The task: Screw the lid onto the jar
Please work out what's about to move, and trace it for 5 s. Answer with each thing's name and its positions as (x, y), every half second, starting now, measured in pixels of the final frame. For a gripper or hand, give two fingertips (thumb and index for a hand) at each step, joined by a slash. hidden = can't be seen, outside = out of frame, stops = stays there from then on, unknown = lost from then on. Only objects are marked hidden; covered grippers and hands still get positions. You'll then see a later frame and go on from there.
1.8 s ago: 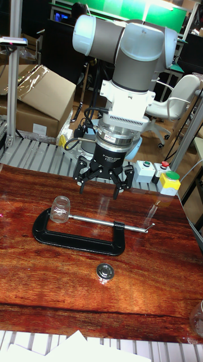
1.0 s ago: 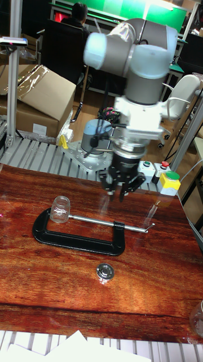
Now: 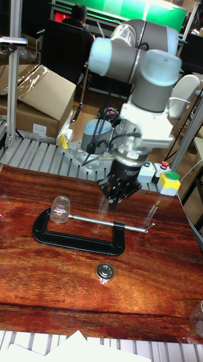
black two-finger gripper: (111, 209)/(114, 209) (104, 211)/(107, 211) (102, 213)/(105, 213) (105, 221)/(108, 221) (108, 233)/(112, 233) (107, 252)/(112, 251) (102, 264)/(118, 258) (99, 272)/(119, 264) (99, 276)/(118, 268) (100, 279)/(120, 270) (100, 280)/(119, 271)

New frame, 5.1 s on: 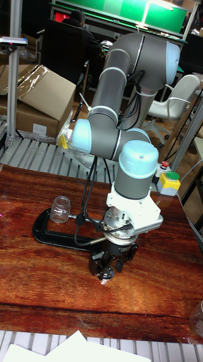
silver metal lid: (105, 272) (104, 272) (105, 271) (108, 271) (108, 271) (108, 271) (106, 265) (101, 251) (86, 226) (70, 203) (68, 200)
black two-finger gripper: (100, 280)/(119, 272) (99, 280)/(118, 271) (98, 280)/(117, 271) (101, 280)/(120, 270) (101, 280)/(120, 270) (101, 279)/(117, 271) (98, 273)/(115, 265) (93, 257)/(109, 250) (79, 232)/(93, 224) (63, 210)/(76, 200) (61, 208)/(74, 198)

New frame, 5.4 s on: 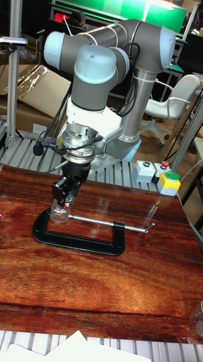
silver metal lid: (68, 199) (66, 199) (63, 198) (64, 197) (65, 198) (65, 199) (64, 199) (63, 200) stops
black two-finger gripper: (61, 206)/(74, 197) (59, 206)/(73, 197) (56, 206)/(70, 198) (57, 204)/(72, 196) (58, 205)/(73, 197) (58, 206)/(73, 198) (57, 206)/(72, 199) (57, 207)/(71, 199) stops
hand on the left: outside outside outside outside outside outside outside (147, 200)/(127, 199) (148, 204)/(128, 204) (148, 206)/(128, 206) (148, 206)/(128, 207)
hand on the right: outside outside outside outside (196, 207)/(186, 214) (189, 211)/(177, 218) (173, 221)/(154, 229) (156, 231)/(131, 239) (154, 229)/(130, 236) (153, 228)/(131, 233) (152, 228)/(131, 233)

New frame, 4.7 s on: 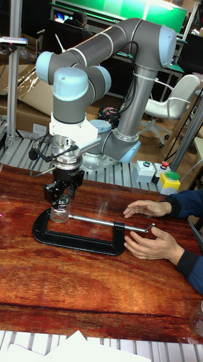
silver metal lid: (63, 201) (63, 201) (63, 201) (63, 201) (63, 201) (63, 201) (63, 201) (63, 201) (63, 201) (61, 202) (59, 203)
small clear glass jar: (60, 210) (60, 210) (60, 210) (60, 210) (60, 210) (60, 210) (60, 210) (60, 210) (60, 210) (59, 211) (57, 213)
black two-finger gripper: (56, 208)/(72, 198) (56, 209)/(74, 197) (56, 209)/(73, 198) (56, 209)/(73, 198) (55, 208)/(71, 198) (55, 208)/(70, 199) (55, 209)/(69, 200) (55, 209)/(69, 201) (55, 209)/(69, 201) (52, 209)/(68, 202) (47, 210)/(66, 203)
hand on the right: (153, 228)/(131, 233) (152, 228)/(131, 233) (151, 228)/(132, 232) (151, 227)/(132, 232) (151, 227)/(132, 231) (150, 227)/(132, 231) (150, 226)/(132, 231) stops

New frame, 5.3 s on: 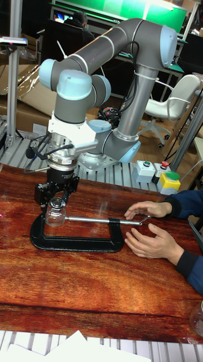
black two-finger gripper: (44, 211)/(65, 203) (46, 212)/(66, 202) (49, 212)/(68, 201) (51, 212)/(68, 199) (51, 212)/(65, 200) (51, 212)/(62, 200) (52, 212)/(60, 200) (51, 211)/(61, 200) (50, 211)/(62, 200) (49, 211)/(63, 201) (46, 211)/(63, 201)

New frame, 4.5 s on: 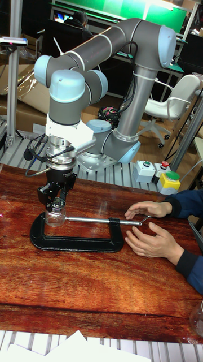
black two-finger gripper: (49, 211)/(63, 201) (46, 211)/(63, 201) (43, 211)/(63, 202) (43, 210)/(65, 201) (45, 209)/(69, 198) (54, 210)/(65, 196) (63, 211)/(62, 194) (62, 212)/(56, 193) (60, 212)/(53, 194) (59, 213)/(53, 195) (58, 214)/(52, 196)

